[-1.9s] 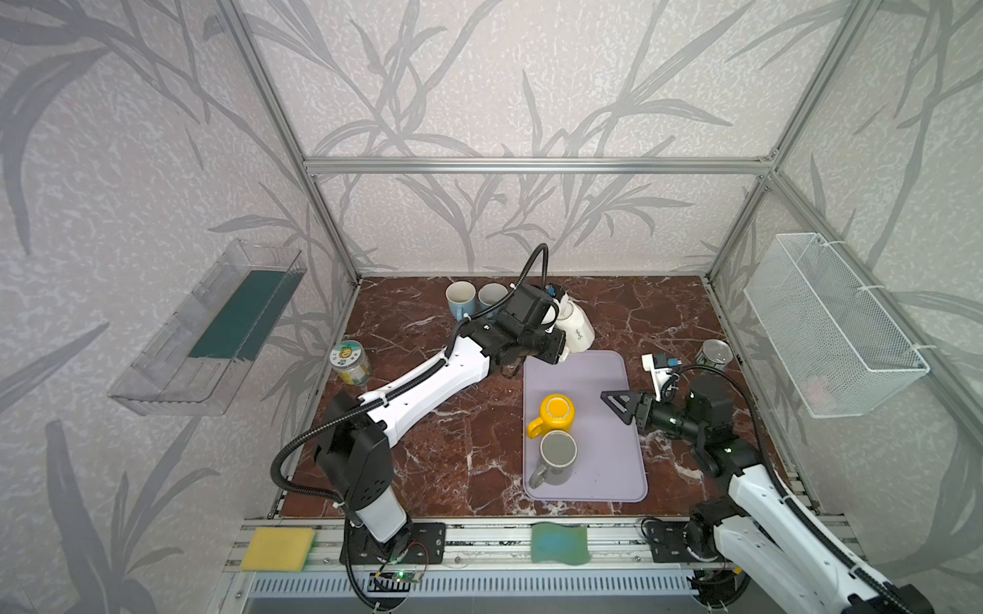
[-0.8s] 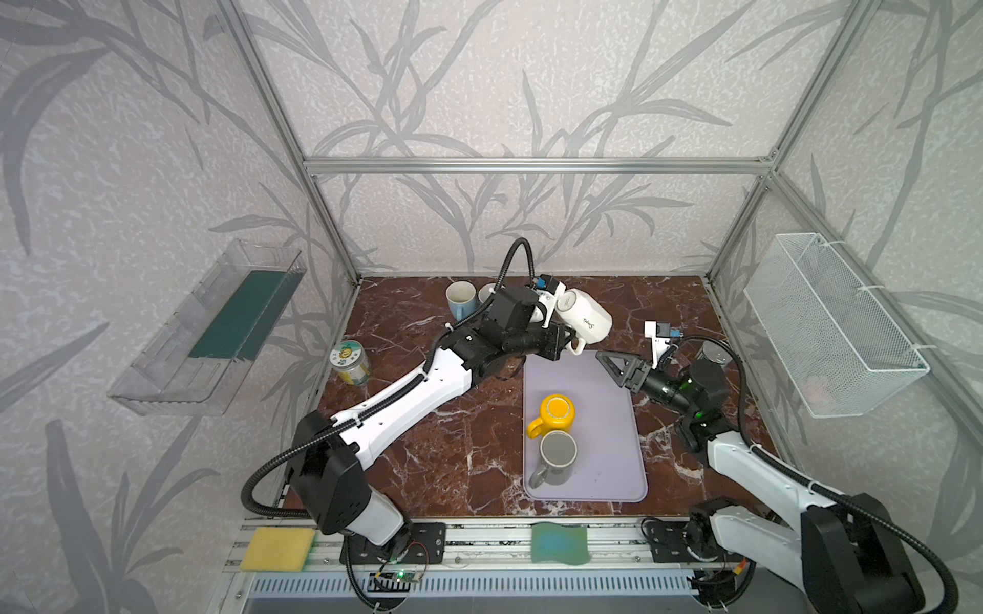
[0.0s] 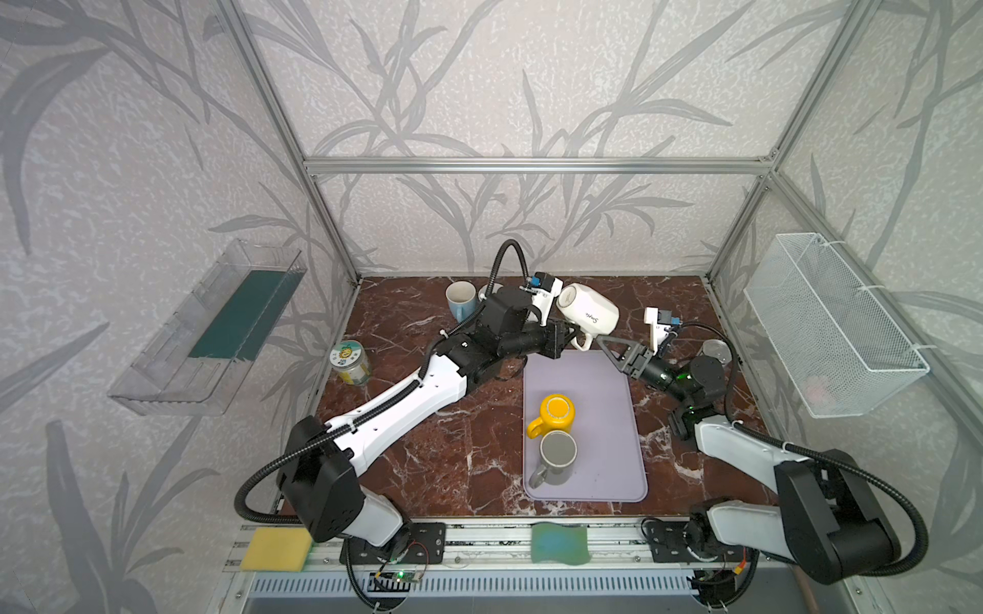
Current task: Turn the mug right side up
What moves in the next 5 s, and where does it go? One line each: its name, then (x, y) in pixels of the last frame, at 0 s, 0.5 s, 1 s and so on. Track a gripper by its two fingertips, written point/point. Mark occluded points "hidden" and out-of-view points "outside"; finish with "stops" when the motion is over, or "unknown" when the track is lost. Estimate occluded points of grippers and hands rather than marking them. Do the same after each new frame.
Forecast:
white mug: (588, 312) (591, 310) (596, 305) (601, 299) (603, 297) (604, 296) (604, 299) (599, 302) (596, 307) stops
robot's left gripper: (575, 328)/(579, 329) (577, 326)/(582, 327) (583, 323)/(587, 324) (587, 317)/(591, 319) (591, 318)/(594, 319) (590, 318)/(593, 319) (585, 319)/(598, 325) (580, 320)/(598, 329) (560, 329)/(581, 338) (537, 341)/(560, 348) (521, 356)/(544, 362)

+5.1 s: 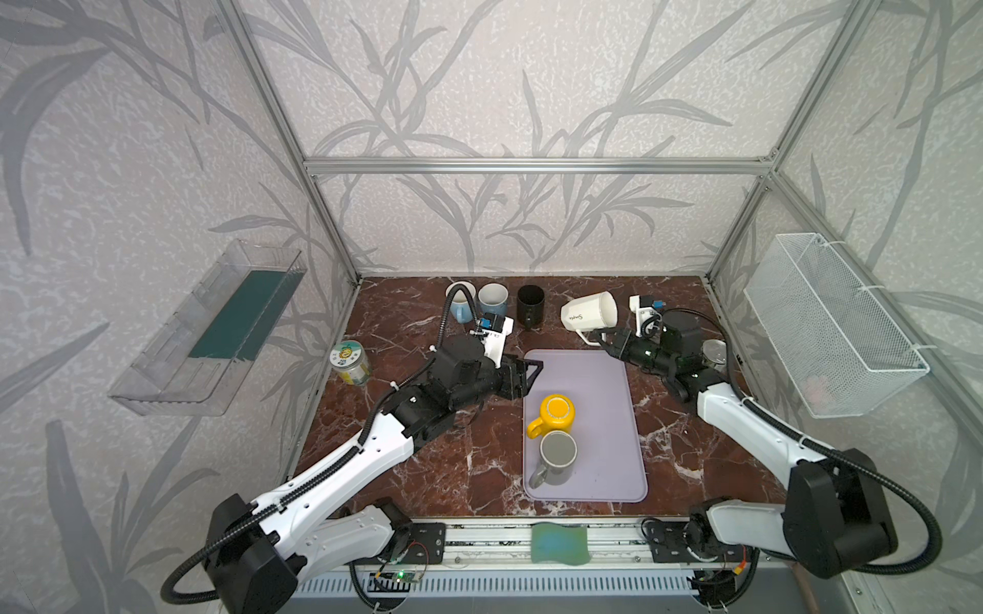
white mug: (590, 313) (584, 309) (581, 310) (580, 308) (574, 310) (568, 310) (565, 307) stops
robot's left gripper: (518, 358)/(541, 364) (511, 361)/(534, 366) (507, 362)/(532, 368) (505, 366)/(529, 371) (501, 367)/(525, 373) (492, 370)/(517, 376) (486, 372)/(511, 378) (480, 378)/(509, 386) (478, 381)/(508, 389) (480, 387)/(510, 394) (489, 398)/(516, 406)
robot's right gripper: (593, 331)/(597, 333) (587, 324)/(591, 326) (583, 324)/(587, 325) (581, 321)/(586, 323) (575, 319)/(580, 320) (561, 320)/(567, 320) (564, 318)/(570, 318) (564, 313)/(570, 313) (555, 310)/(576, 310) (567, 326)/(590, 324) (580, 357)/(603, 355)

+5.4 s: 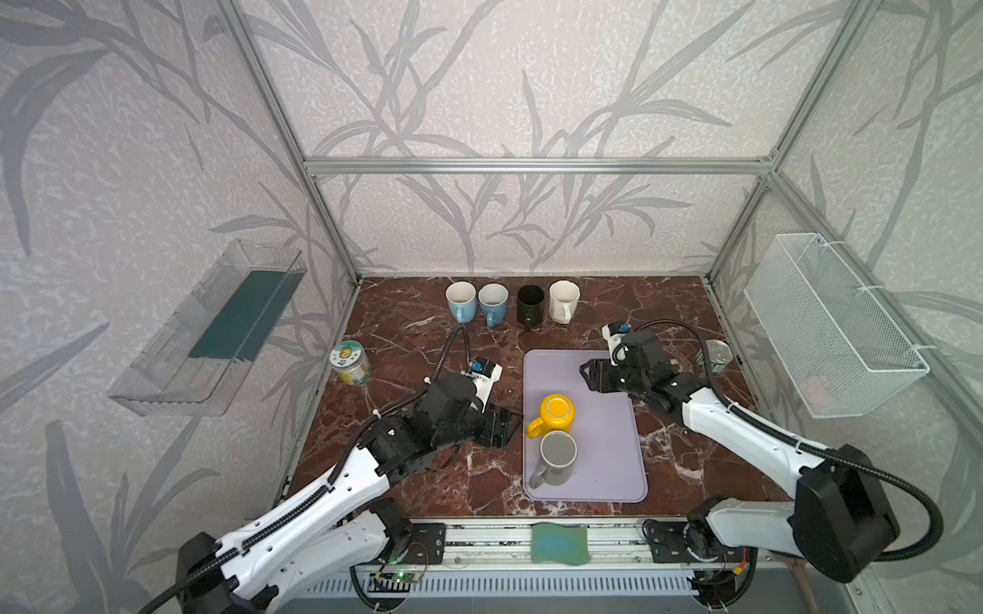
robot's left gripper: (496, 408)/(522, 418) (501, 421)/(528, 433) (503, 438)/(530, 454) (511, 459)/(536, 479) (527, 462)/(551, 483) (533, 463)/(552, 481) (538, 463)/(554, 479) (539, 465)/(551, 477) stops
robot's right gripper: (580, 369)/(602, 368) (585, 372)/(607, 372) (590, 377)/(612, 376) (595, 380)/(618, 380) stops

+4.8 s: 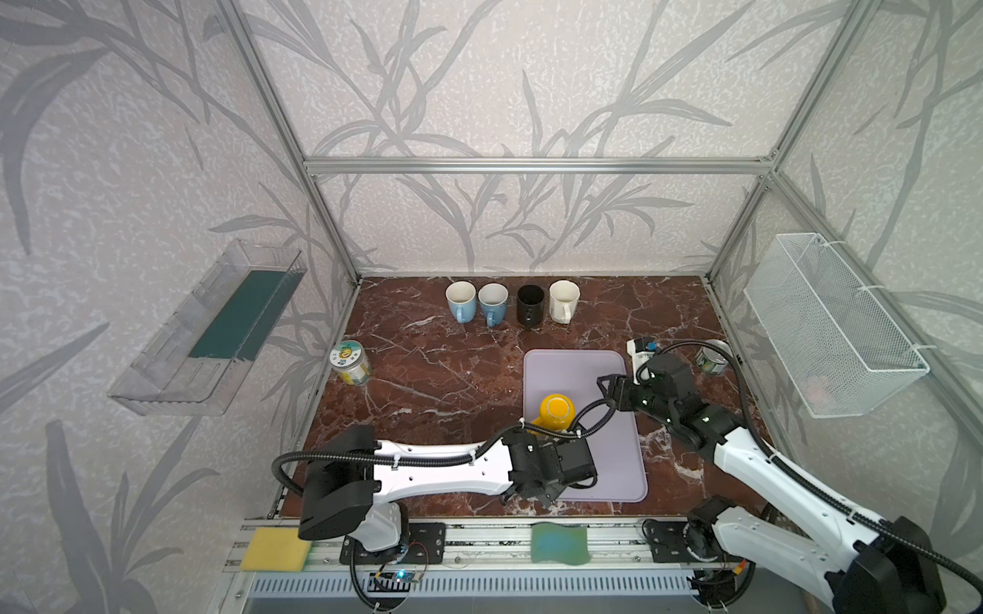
robot's left gripper: (542, 469)/(546, 473) (542, 467)/(546, 471) (547, 461)/(551, 465) (555, 451)/(559, 454) (556, 452)/(560, 456) (553, 457)/(557, 460) (549, 463)/(553, 467) (539, 465)/(550, 474) (547, 464)/(552, 468) (548, 462)/(553, 467) (564, 447)/(569, 451)
robot's right gripper: (598, 381)/(621, 381) (598, 381)/(621, 381) (599, 381)/(623, 381) (600, 382)/(623, 382) (600, 382)/(623, 382) (600, 382)/(623, 382) (600, 382)/(623, 382) (601, 382)/(624, 382) (602, 383)/(625, 383) (609, 382)/(633, 383) (620, 384)/(643, 386)

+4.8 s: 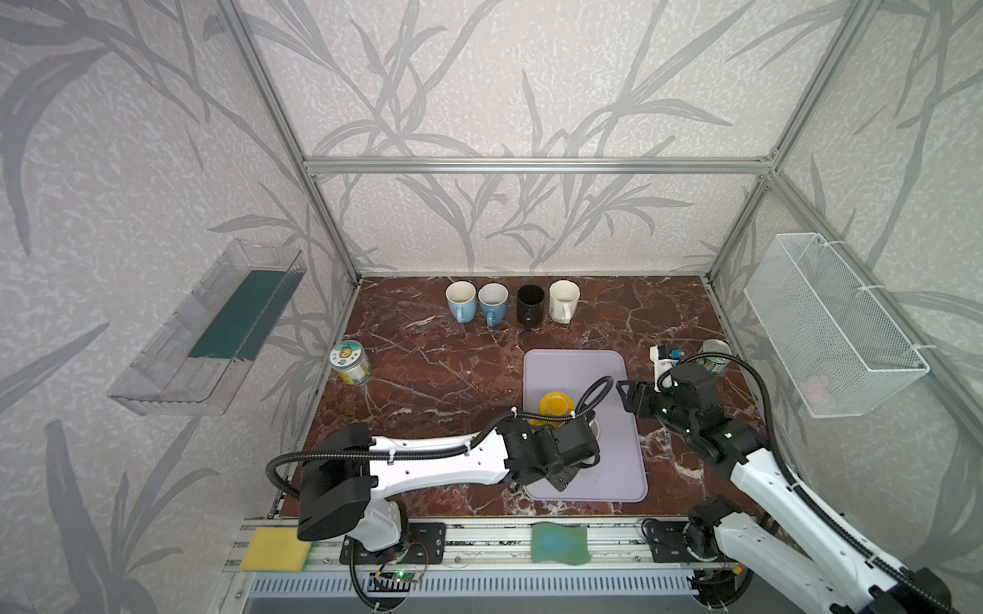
gray mug: hidden (590, 381) (586, 348) (582, 302) (588, 279) (601, 268) (608, 263) (611, 260) (609, 262) (604, 270) (598, 295)
robot's left gripper: (560, 453)/(564, 457) (568, 420)/(573, 424) (575, 368)/(580, 371) (564, 319)/(569, 320) (577, 300)/(581, 301) (588, 289)/(591, 290) (596, 288)/(598, 288) (597, 284)/(599, 285) (598, 286)/(602, 289) (592, 292)/(604, 299) (576, 316)/(592, 322)
robot's right gripper: (617, 385)/(641, 386) (625, 384)/(648, 388) (623, 383)/(644, 386) (606, 356)/(619, 356) (610, 322)/(613, 321) (616, 307)/(614, 305) (614, 291)/(609, 289) (614, 289)/(611, 288) (615, 290)/(612, 289) (611, 297)/(609, 296) (607, 321)/(606, 322)

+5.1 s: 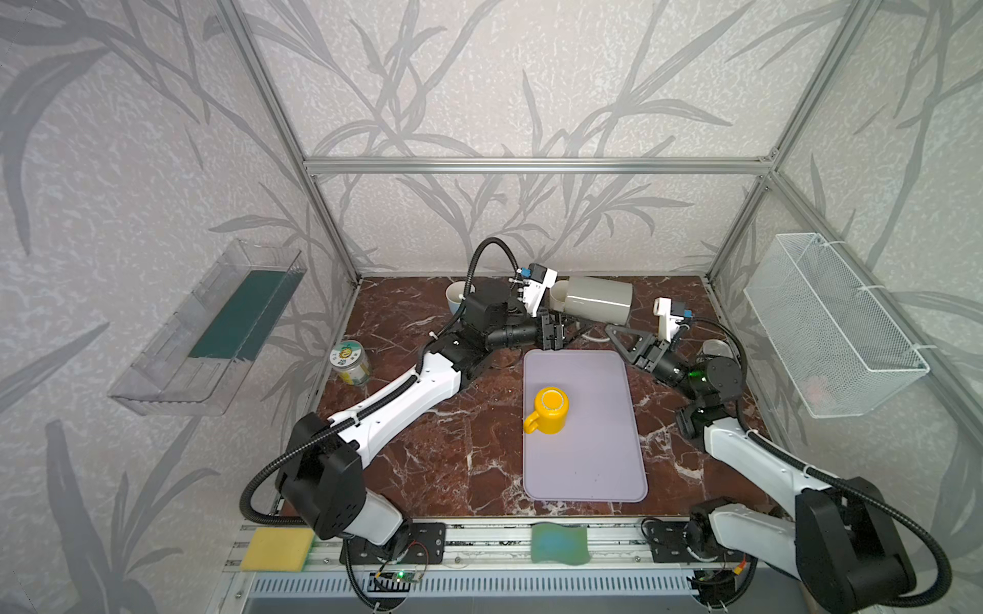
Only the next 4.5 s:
gray mug: (597, 301) (596, 316) (597, 325) (608, 334) (617, 340) (622, 334) (628, 328) (630, 326) (622, 313) (608, 304)
robot's left gripper: (575, 319)/(591, 325) (569, 334)/(587, 339) (563, 339)/(582, 343) (552, 341)/(573, 347) (540, 344)/(562, 353) (529, 349)/(552, 359) (522, 356)/(545, 366) (495, 362)/(521, 373) (486, 371)/(512, 382) (479, 376)/(506, 386)
robot's right gripper: (607, 326)/(606, 326) (611, 338)/(610, 338) (609, 344)/(609, 345) (609, 354)/(610, 355) (621, 353)/(623, 354) (624, 346)/(626, 348) (628, 338)/(630, 339) (628, 340)/(631, 342) (619, 321)/(622, 322) (602, 311)/(606, 312)

